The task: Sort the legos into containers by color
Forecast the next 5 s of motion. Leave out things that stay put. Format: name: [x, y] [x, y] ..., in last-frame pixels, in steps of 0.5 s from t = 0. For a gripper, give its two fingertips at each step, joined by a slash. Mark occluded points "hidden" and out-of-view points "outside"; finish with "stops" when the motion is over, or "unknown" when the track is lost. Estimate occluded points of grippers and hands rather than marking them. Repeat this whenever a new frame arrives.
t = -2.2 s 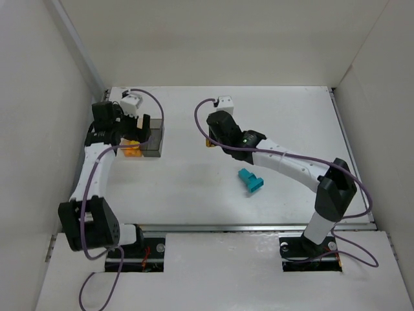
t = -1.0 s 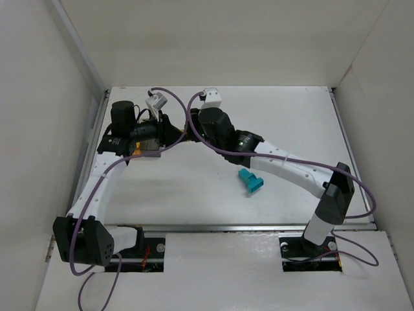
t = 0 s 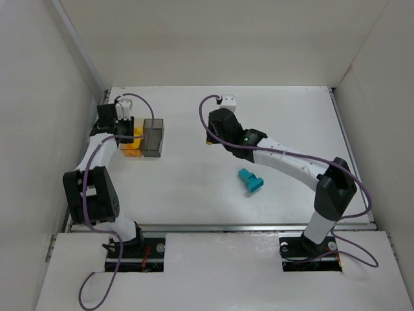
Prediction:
small yellow lego brick: [136, 132] [136, 141] [136, 141] [136, 141] [136, 141] [136, 141] [136, 141] hidden hidden hidden hidden
yellow lego piece: [210, 141] [197, 136] [184, 128] [175, 120] [164, 119] [138, 125] [133, 136] hidden hidden hidden hidden
teal square lego brick: [244, 174] [244, 174] [244, 174] [244, 174] [244, 174] [244, 174] [244, 174] hidden hidden hidden [233, 167]
small teal lego piece: [247, 177] [247, 177] [247, 177] [247, 177] [247, 177] [247, 177] [247, 177] hidden hidden hidden [236, 171]
teal rounded lego piece: [251, 180] [251, 180] [251, 180] [251, 180] [251, 180] [251, 180] [251, 180] [250, 180] [248, 180] [245, 178] [240, 173]
teal rectangular lego brick: [256, 185] [256, 185] [256, 185] [256, 185] [256, 185] [256, 185] [256, 185] [254, 185] [250, 184] [247, 181] [243, 175]
robot's left gripper: [125, 137]/[132, 137] [120, 135]/[138, 138] [165, 126]/[179, 142] [175, 122]/[183, 128] [175, 124]/[179, 126] [134, 130]/[140, 130] [123, 132]/[142, 134] [128, 111]/[149, 120] [147, 122]/[164, 136] [151, 128]/[167, 143] [150, 130]/[166, 145]
robot's right gripper: [208, 130]/[214, 130] [195, 128]/[200, 127] [181, 111]/[187, 111] [174, 115]/[179, 115] [169, 115]/[184, 115] [195, 113]/[216, 115] [215, 127]/[237, 127] [239, 172]/[260, 167] [243, 188]/[257, 182] [239, 182]/[253, 176] [231, 175]/[248, 166]

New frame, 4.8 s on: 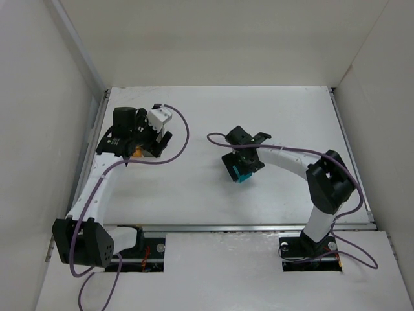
teal square lego brick: [235, 168] [229, 165] hidden hidden [181, 162] [178, 165] [173, 156] [170, 154] [171, 155] [174, 158] [174, 159]
small teal lego piece: [238, 172] [232, 169] hidden hidden [186, 166] [184, 168] [179, 158] [176, 155] [177, 156] [180, 160] [180, 160]
teal rounded lego piece: [241, 174] [237, 170] [236, 168] [218, 166] [194, 171] [193, 173] [200, 170] [206, 172] stops
teal rectangular lego brick: [245, 177] [241, 172] [239, 172] [223, 171] [201, 175] [200, 178] [204, 174] [210, 175] stops
robot's left gripper: [150, 129]/[167, 145] [150, 130]/[166, 146] [150, 131]/[166, 147] [162, 144]/[169, 164] [179, 150]/[180, 173] [182, 161]/[181, 171] [175, 154]/[176, 163] [170, 152]/[172, 160] [174, 152]/[175, 160] [177, 157]/[178, 165] [177, 157]/[178, 165]
robot's right gripper: [236, 180]/[253, 172] [231, 176]/[247, 166] [231, 169]/[242, 162] [219, 163]/[224, 158] [187, 172]/[189, 164] [187, 173]/[189, 165] [196, 176]/[198, 168] [200, 174]/[209, 164] [194, 166]/[200, 149] [180, 165]/[183, 149] [177, 164]/[179, 155]

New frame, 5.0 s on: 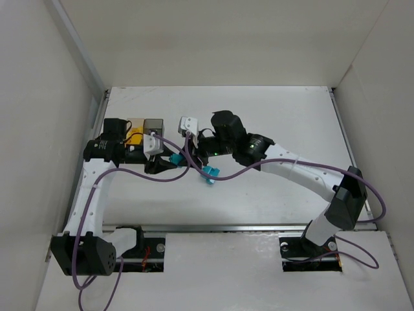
teal square lego brick: [174, 159] [172, 158] [166, 141] hidden [153, 150] hidden [151, 150] stops
small teal lego piece: [180, 160] [183, 163] [200, 176] hidden [185, 133] [179, 139] hidden hidden hidden [152, 146] [152, 146]
robot's left gripper: [177, 156]/[178, 165] [175, 156]/[176, 164] [154, 132]/[160, 137] [142, 128]/[156, 135] [157, 131]/[162, 148] [177, 137]/[177, 158] [176, 132]/[180, 144] [177, 135]/[179, 143] [153, 131]/[159, 134] [143, 130]/[158, 137] [140, 118]/[156, 137]
robot's right gripper: [177, 164]/[178, 155] [181, 166]/[183, 158] [191, 167]/[194, 160] [174, 145]/[177, 138] [185, 128]/[190, 124] [177, 135]/[181, 132] [171, 140]/[176, 136] [172, 139]/[176, 135] [188, 126]/[204, 124] [198, 136]/[214, 128] [210, 184]/[221, 169]

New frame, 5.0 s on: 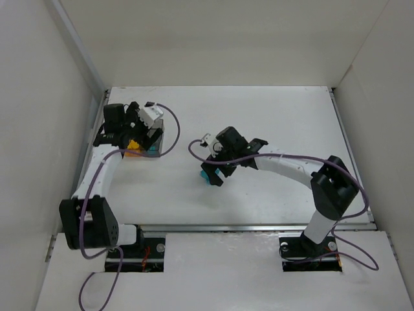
teal rounded lego piece: [208, 172] [208, 172] [206, 175] [185, 138] [167, 130] [164, 133] [168, 126] [174, 118] [173, 123] [170, 133] hidden
teal rectangular lego brick: [213, 176] [213, 176] [211, 179] [189, 145] [172, 137] [170, 141] [170, 142] [160, 140] [155, 135] [154, 130] [154, 130]
robot's left gripper: [141, 119]/[157, 137] [146, 126]/[160, 148] [128, 122]/[151, 138] [147, 132]/[167, 152] [158, 128]/[168, 150] [163, 136]/[167, 147] [164, 139]/[167, 145] [153, 132]/[157, 136] [139, 126]/[156, 137] [156, 122]/[166, 145] [166, 134]/[171, 151]
robot's right gripper: [211, 182]/[222, 167] [201, 176]/[212, 162] [203, 174]/[207, 169] [184, 139]/[190, 136] [165, 133]/[171, 131] [162, 132]/[168, 130] [166, 125]/[172, 125] [177, 110]/[183, 111] [169, 115]/[175, 116] [168, 133]/[171, 131] [165, 140]/[168, 137]

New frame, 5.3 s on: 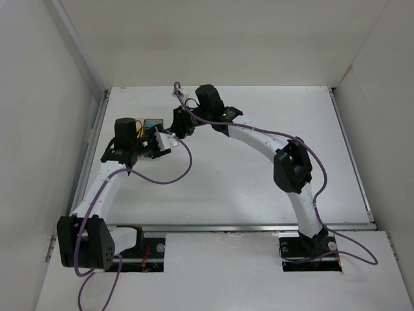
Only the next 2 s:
robot's left gripper: [166, 134]/[170, 145] [154, 134]/[162, 140] [144, 134]/[157, 137] [129, 126]/[153, 130] [71, 150]/[94, 134]
robot's right gripper: [165, 139]/[167, 137] [179, 132]/[191, 131] [192, 125]/[206, 125] [199, 121]/[214, 120] [300, 90]/[321, 102]

